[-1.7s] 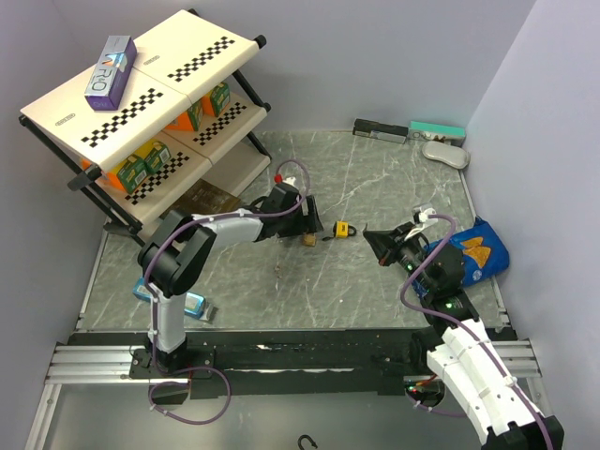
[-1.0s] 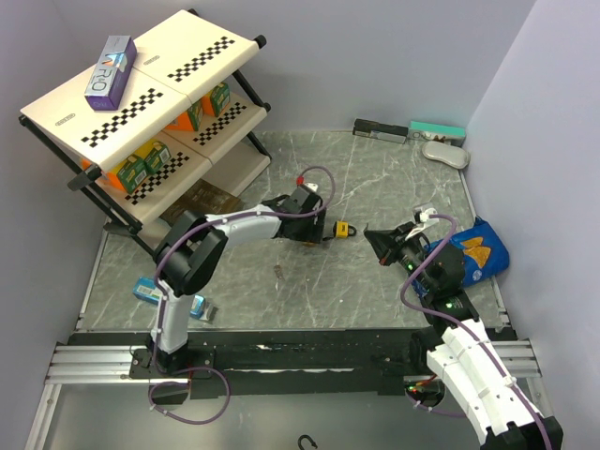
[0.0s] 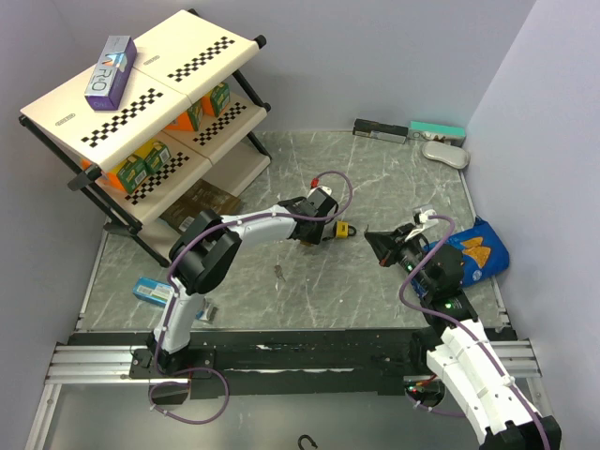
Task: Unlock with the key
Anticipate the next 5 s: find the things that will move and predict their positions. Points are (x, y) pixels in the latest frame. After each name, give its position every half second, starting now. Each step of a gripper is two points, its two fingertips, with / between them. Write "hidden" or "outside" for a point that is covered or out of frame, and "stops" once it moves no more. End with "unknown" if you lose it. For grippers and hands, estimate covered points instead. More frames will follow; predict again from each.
small single key: (367, 229) (347, 247) (329, 257) (318, 256) (315, 253) stops
robot's right gripper: (366, 233)/(366, 233) (354, 245)/(354, 245) (332, 267)/(332, 267) (319, 260)/(319, 260) (314, 259)/(314, 259) (313, 259)/(313, 259) (315, 258)/(315, 258) (315, 256)/(315, 256) (315, 252)/(315, 252) stops

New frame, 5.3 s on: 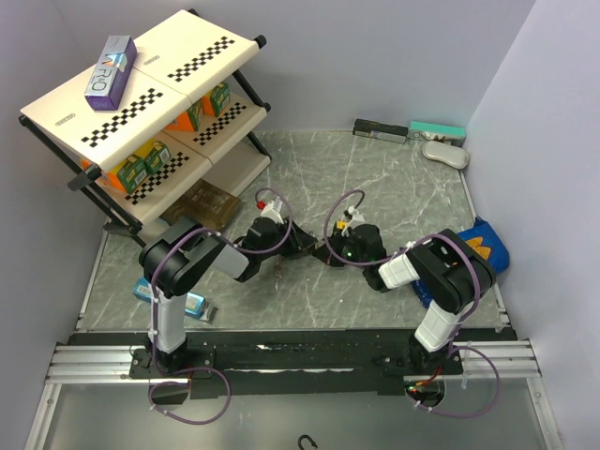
brass padlock: (313, 244) (312, 246) (313, 239) (315, 232) (318, 231) (327, 230) (316, 241) (308, 254) (303, 262) stops
small single key: (314, 249) (313, 253) (314, 247) (315, 242) (318, 241) (323, 239) (313, 250) (303, 263) (297, 270) stops
robot's left gripper: (310, 243)/(316, 241) (310, 248)/(315, 246) (313, 237)/(318, 236) (314, 232)/(319, 232) (318, 230)/(322, 231) (324, 231)/(330, 229) (313, 241)/(319, 239) (310, 251)/(313, 252) (306, 259)/(306, 261) (304, 256)/(304, 258) (303, 255)/(304, 256)
robot's right gripper: (314, 251)/(314, 251) (313, 257)/(313, 257) (315, 247)/(315, 247) (316, 243)/(316, 243) (318, 241)/(318, 241) (323, 241)/(328, 240) (326, 234)/(340, 230) (320, 237)/(329, 224) (310, 246)/(312, 231) (306, 253)/(306, 241) (305, 251)/(305, 244)

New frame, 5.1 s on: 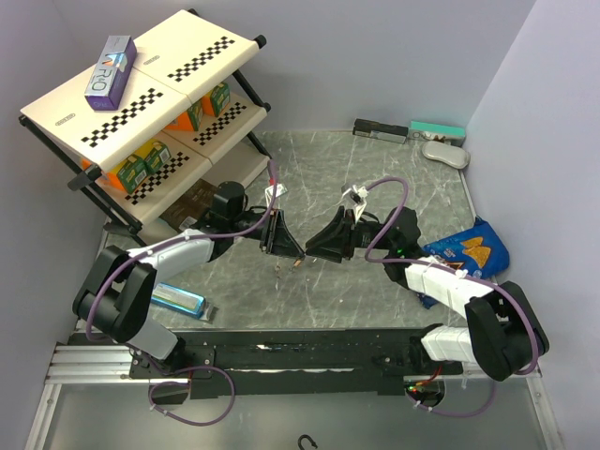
brass padlock: (298, 262) (296, 261) (296, 259) hidden hidden hidden (231, 257) (230, 259) stops
small single key: (292, 269) (290, 269) (288, 264) hidden hidden hidden (230, 262) (230, 265) (230, 270) stops
robot's left gripper: (303, 255)/(304, 256) (300, 254)/(302, 256) (297, 246)/(303, 252) (292, 247)/(301, 253) (284, 259)/(293, 263) (254, 266)/(264, 267) (225, 257)/(235, 256) (223, 253)/(233, 252) (222, 258)/(232, 257) (218, 255)/(244, 253) (243, 217)/(273, 222)
robot's right gripper: (305, 251)/(305, 245) (305, 247)/(305, 247) (305, 242)/(305, 242) (304, 242)/(304, 242) (302, 243)/(307, 242) (309, 246)/(316, 244) (317, 246)/(323, 244) (321, 244)/(327, 242) (322, 246)/(328, 244) (325, 250)/(331, 247) (330, 252)/(342, 247)

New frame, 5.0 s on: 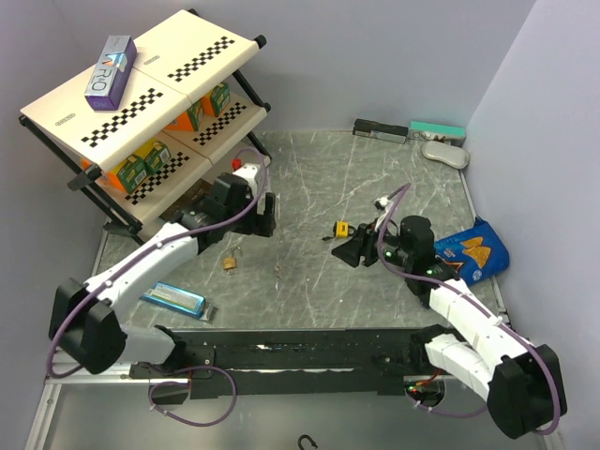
small keys on a ring: (278, 271) (278, 271) (278, 271) hidden hidden (280, 276) hidden hidden (290, 237) (295, 228) (299, 230)
robot's left gripper: (242, 219)/(273, 225) (215, 212)/(244, 214) (213, 208)/(242, 209) (205, 208)/(236, 208) (205, 208)/(236, 208) (204, 207)/(235, 207) (205, 207)/(236, 208) (219, 208)/(247, 213) (269, 222)/(282, 236) (286, 232)/(298, 246) (291, 230)/(300, 240)
robot's right gripper: (331, 251)/(342, 246) (296, 262)/(311, 254) (272, 269)/(285, 260) (276, 275)/(288, 266) (274, 274)/(284, 268) (274, 269)/(278, 267) (284, 265)/(284, 265) (293, 252)/(293, 252) (296, 226)/(296, 226) (303, 224)/(303, 224) (307, 224)/(307, 224)

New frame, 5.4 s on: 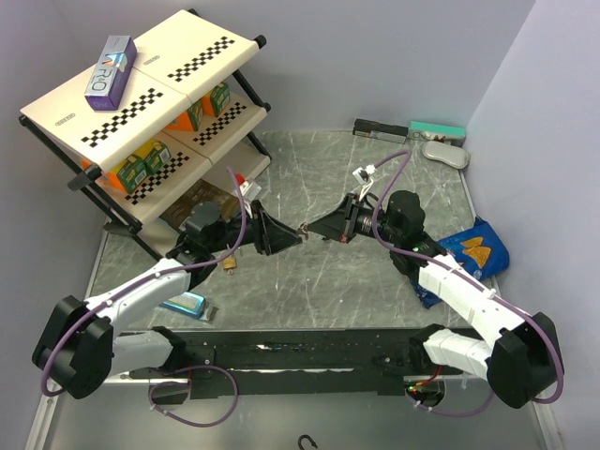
small keys on a ring: (303, 231) (305, 233) (300, 259) (299, 277) (298, 281) (300, 282) (302, 280) (330, 265) (357, 250) (373, 241) (374, 243)
robot's left gripper: (297, 233)/(301, 238) (300, 239)/(300, 239) (296, 266)/(296, 266) (293, 277)/(293, 277) (293, 278)/(293, 278) (293, 278)/(293, 278) (293, 275)/(293, 277) (294, 226)/(310, 237) (317, 219)/(336, 223) (325, 235)/(345, 239) (336, 252)/(357, 259)
robot's right gripper: (308, 226)/(308, 226) (310, 227)/(310, 227) (311, 241)/(315, 234) (300, 267)/(301, 263) (296, 273)/(297, 270) (295, 273)/(295, 272) (294, 271)/(294, 271) (337, 237)/(337, 237) (372, 229)/(372, 229) (377, 232)/(377, 232) (377, 233)/(377, 233)

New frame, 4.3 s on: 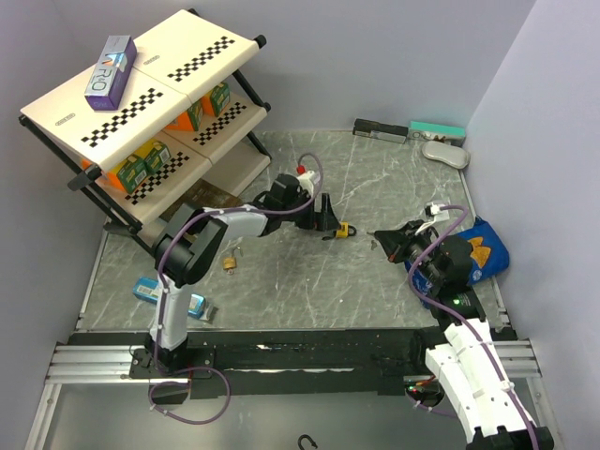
robot's left gripper: (321, 224)/(340, 228) (335, 244)/(355, 251) (327, 248)/(349, 255) (333, 249)/(355, 254) (353, 253)/(374, 258) (329, 245)/(352, 253) (312, 225)/(336, 225) (323, 230)/(343, 227) (330, 225)/(356, 227) (330, 229)/(358, 236) (331, 228)/(354, 236)
robot's right gripper: (376, 231)/(376, 231) (377, 233)/(377, 233) (380, 234)/(380, 234) (381, 236)/(381, 236) (381, 238)/(381, 238) (382, 236)/(382, 236) (377, 236)/(377, 236) (369, 238)/(369, 238) (379, 241)/(379, 241) stops

